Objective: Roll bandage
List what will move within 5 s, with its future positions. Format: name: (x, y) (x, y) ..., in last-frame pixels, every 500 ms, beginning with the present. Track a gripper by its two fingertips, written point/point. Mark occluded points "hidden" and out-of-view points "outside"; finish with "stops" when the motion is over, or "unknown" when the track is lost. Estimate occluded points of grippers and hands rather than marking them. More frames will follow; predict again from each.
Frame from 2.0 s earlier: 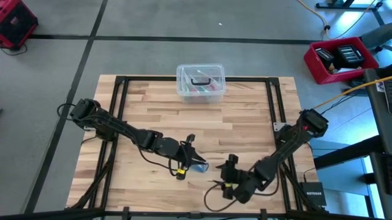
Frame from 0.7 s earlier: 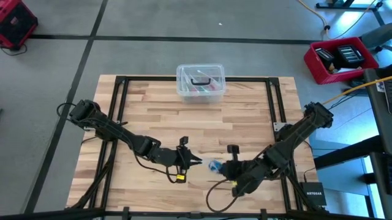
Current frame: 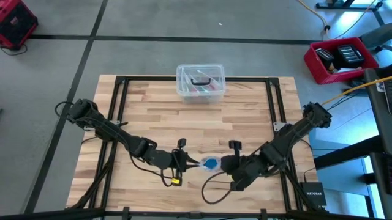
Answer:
blue bandage in clear bag: (210, 164) (206, 165) (203, 164) (202, 164) (201, 166) (199, 167) (197, 167) (194, 167) (192, 165) stops
robot's right gripper: (221, 166)/(221, 165) (216, 171)/(216, 163) (202, 166)/(202, 159) (202, 163)/(202, 163) (202, 163)/(202, 163) (202, 165)/(202, 160) (196, 165)/(196, 161) (198, 163)/(198, 163) (199, 166)/(199, 165) stops

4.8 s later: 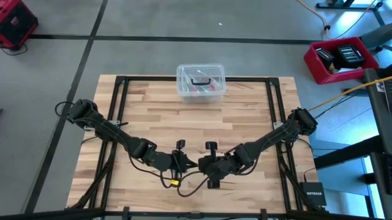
blue bandage in clear bag: (192, 165) (192, 165) (192, 165) (192, 165) (192, 165) (191, 164) (190, 163) (189, 164) (196, 153) (221, 124) (223, 122)
robot's left gripper: (198, 166)/(198, 166) (197, 166)/(197, 166) (197, 166)/(197, 166) (198, 166)/(198, 166) (198, 165)/(198, 165) (198, 163)/(198, 163) (199, 164)/(199, 164) (198, 164)/(198, 164) (198, 154)/(198, 155) (182, 105)/(184, 112) (173, 90)/(176, 96)
robot's right gripper: (200, 166)/(200, 165) (201, 167)/(201, 163) (199, 167)/(199, 165) (199, 167)/(199, 166) (200, 168)/(200, 167) (205, 168)/(205, 165) (215, 170)/(215, 160) (201, 168)/(201, 158) (205, 149)/(205, 148) (230, 118)/(230, 118) (229, 114)/(231, 110)

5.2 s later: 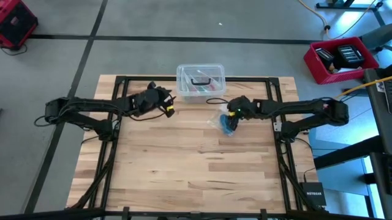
robot's left gripper: (172, 91)/(175, 97) (171, 93)/(175, 98) (169, 83)/(173, 86) (170, 81)/(174, 83) (172, 81)/(176, 84) (175, 82)/(179, 84) (179, 83)/(182, 85) stops
robot's right gripper: (226, 117)/(230, 110) (227, 115)/(233, 107) (227, 86)/(234, 82) (220, 82)/(226, 80) (219, 83)/(225, 81) (219, 83)/(225, 81) (219, 84)/(223, 82) (221, 81)/(225, 79) (222, 86)/(227, 85) stops

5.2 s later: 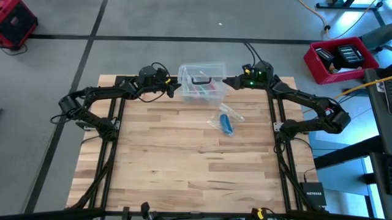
clear lid with black handle: (202, 78) (204, 76) (206, 75) (201, 74) (193, 90) (183, 119) (181, 130) (179, 141) (178, 145) stops
clear plastic box: (204, 85) (204, 85) (205, 85) (209, 83) (212, 82) stops
robot's left gripper: (179, 83)/(182, 86) (178, 83)/(181, 87) (180, 86)/(183, 89) (178, 83)/(180, 87) (154, 69)/(157, 75) (151, 78)/(154, 84) (162, 90)/(164, 96) (167, 95)/(168, 101) (171, 100)/(172, 106) stops
robot's right gripper: (222, 82)/(226, 81) (218, 83)/(222, 81) (214, 85)/(218, 83) (216, 85)/(216, 84) (207, 103)/(207, 101) (202, 124)/(202, 122) (202, 134)/(201, 127) (227, 127)/(230, 117) (237, 118)/(243, 112) (232, 120)/(236, 116) (231, 118)/(231, 118)

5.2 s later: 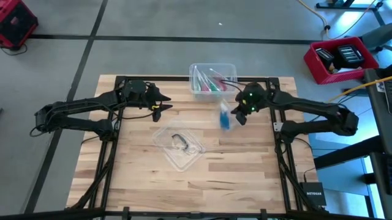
blue bandage in clear bag: (225, 117) (224, 100) (223, 82) (224, 80) (223, 81) (220, 82) stops
robot's left gripper: (171, 100)/(172, 106) (171, 100)/(172, 106) (171, 100)/(172, 106) (171, 100)/(172, 106) (171, 100)/(172, 106) (171, 100)/(172, 106) (171, 101)/(172, 107) (171, 102)/(172, 108) (166, 108)/(168, 114) (154, 119)/(157, 124) (156, 130)/(159, 135)
robot's right gripper: (231, 114)/(231, 114) (229, 83)/(229, 83) (228, 75)/(228, 75) (231, 74)/(231, 74) (222, 83)/(223, 82) (221, 82)/(221, 82) (219, 85)/(219, 85) (221, 84)/(224, 80) (218, 104)/(220, 96) (208, 148)/(206, 138) (203, 159)/(200, 151)

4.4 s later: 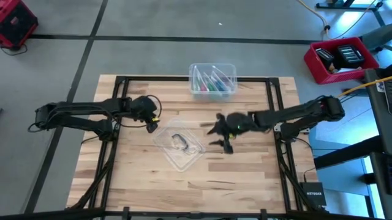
clear lid with black handle: (178, 145) (178, 145) (179, 145) (184, 137) (187, 123) (189, 104) (188, 101) (186, 98) (187, 96) (189, 98) (194, 84)
robot's left gripper: (156, 115)/(159, 120) (155, 129)/(157, 133) (159, 133)/(161, 138) (163, 132)/(164, 137) (164, 112)/(166, 119) (169, 109)/(172, 116) (185, 107)/(188, 114) (188, 99)/(192, 106) (187, 96)/(191, 103) (189, 101)/(189, 102) (188, 89)/(189, 90)
robot's right gripper: (209, 142)/(208, 133) (205, 158)/(201, 150) (200, 157)/(199, 155) (201, 155)/(201, 154) (202, 143)/(202, 143) (203, 130)/(203, 130) (202, 124)/(202, 124) (201, 123)/(201, 123) (199, 124)/(199, 124) (199, 125)/(199, 125) (215, 102)/(219, 92)

